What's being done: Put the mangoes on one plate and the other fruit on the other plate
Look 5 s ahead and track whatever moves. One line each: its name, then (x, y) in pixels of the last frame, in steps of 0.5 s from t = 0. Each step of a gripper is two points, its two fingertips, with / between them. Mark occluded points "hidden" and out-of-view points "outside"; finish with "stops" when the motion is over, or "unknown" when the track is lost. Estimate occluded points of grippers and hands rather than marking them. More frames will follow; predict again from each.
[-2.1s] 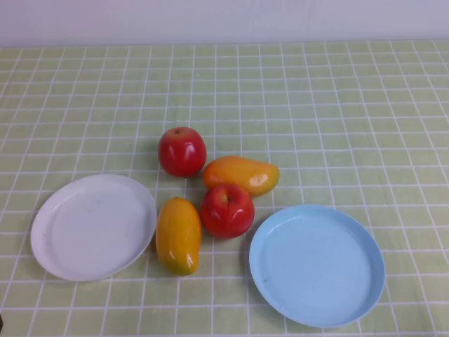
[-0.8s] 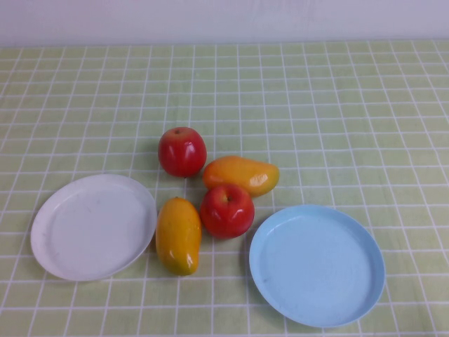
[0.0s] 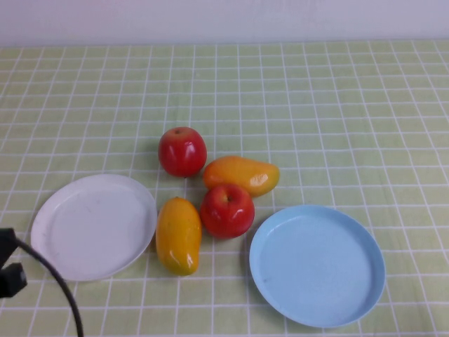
red apple: (227, 211) (227, 211) (227, 211) (227, 211) (224, 211) (220, 211) (213, 210) (181, 203) (149, 196) (111, 206) (76, 239)
yellow mango: (178, 236) (178, 236) (178, 236) (178, 236) (176, 238) (173, 240) (171, 243) (177, 248) (183, 253) (184, 256) (178, 254)
robot's left gripper: (5, 244)/(5, 244) (99, 176)/(99, 176) (170, 159)/(170, 160) (214, 190)/(215, 190) (214, 168)/(247, 195) (218, 174)/(247, 203) (216, 184)/(244, 214) (216, 188)/(240, 214) (199, 132)/(226, 161) (92, 189)/(127, 208) (70, 207)/(109, 226)

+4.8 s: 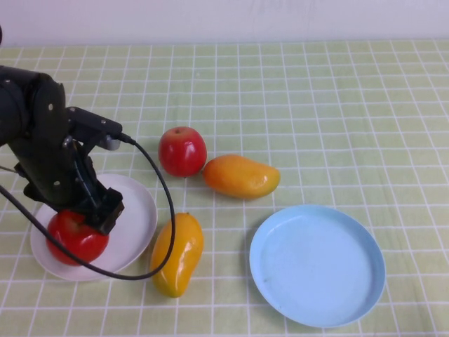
red apple: (77, 237) (74, 244) (72, 243) (74, 238) (73, 239) (73, 237) (72, 238) (72, 238) (72, 238) (70, 240) (67, 243)
red apple: (182, 152) (182, 152) (182, 152) (182, 152) (183, 152) (186, 152) (187, 153) (184, 150) (150, 145) (142, 169) (134, 193)
robot's left gripper: (70, 210)/(105, 227) (60, 195)/(104, 212) (138, 114)/(180, 124) (154, 127)/(193, 133) (166, 135)/(203, 138) (168, 137)/(204, 140) (171, 138)/(201, 140) (168, 133)/(199, 136) (133, 123)/(167, 133) (101, 184)/(135, 198) (96, 187)/(137, 204)

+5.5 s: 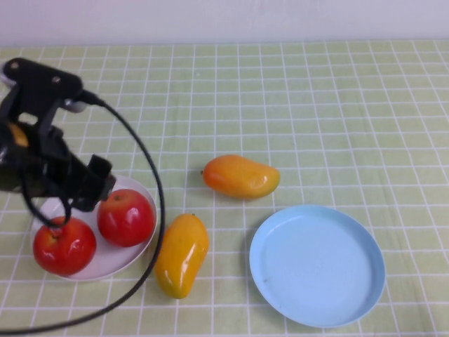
robot's left gripper: (60, 165)/(106, 183) (27, 250)/(27, 250) (9, 261)/(9, 261) outside outside outside stops
robot's right gripper: outside outside outside outside outside outside outside outside outside outside (301, 189)/(301, 189)

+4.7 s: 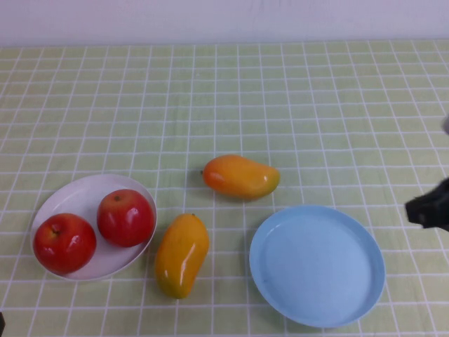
orange mango: (241, 176) (241, 176) (241, 176) (240, 176) (239, 165) (264, 179) (325, 239) (312, 276) (295, 270) (303, 274) (303, 273)
yellow mango: (182, 256) (182, 256) (182, 256) (182, 256) (182, 256) (182, 256) (182, 256) (182, 256) (182, 256) (183, 255) (190, 253)
robot's right gripper: (414, 214)/(414, 214) (274, 177)/(274, 176) (244, 202)/(256, 164) (232, 204)/(239, 165) (232, 208)/(238, 177) (246, 166)/(278, 149) (298, 255)/(340, 251) (289, 272)/(340, 268) (209, 244)/(263, 237) (158, 250)/(209, 246) (166, 257)/(214, 251)

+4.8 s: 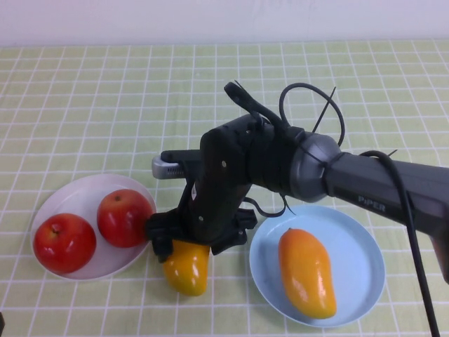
orange mango: (307, 273) (296, 272) (304, 272) (301, 271) (285, 271) stops
yellow mango: (187, 254) (198, 250) (295, 230) (349, 231) (343, 258) (344, 263) stops
robot's right gripper: (162, 255)/(211, 249) (176, 258)/(213, 250) (240, 214)/(281, 198) (326, 246)/(370, 240) (318, 258)/(361, 255) (325, 240)/(377, 237) (402, 252)/(403, 252) (417, 237)/(417, 237) outside outside outside

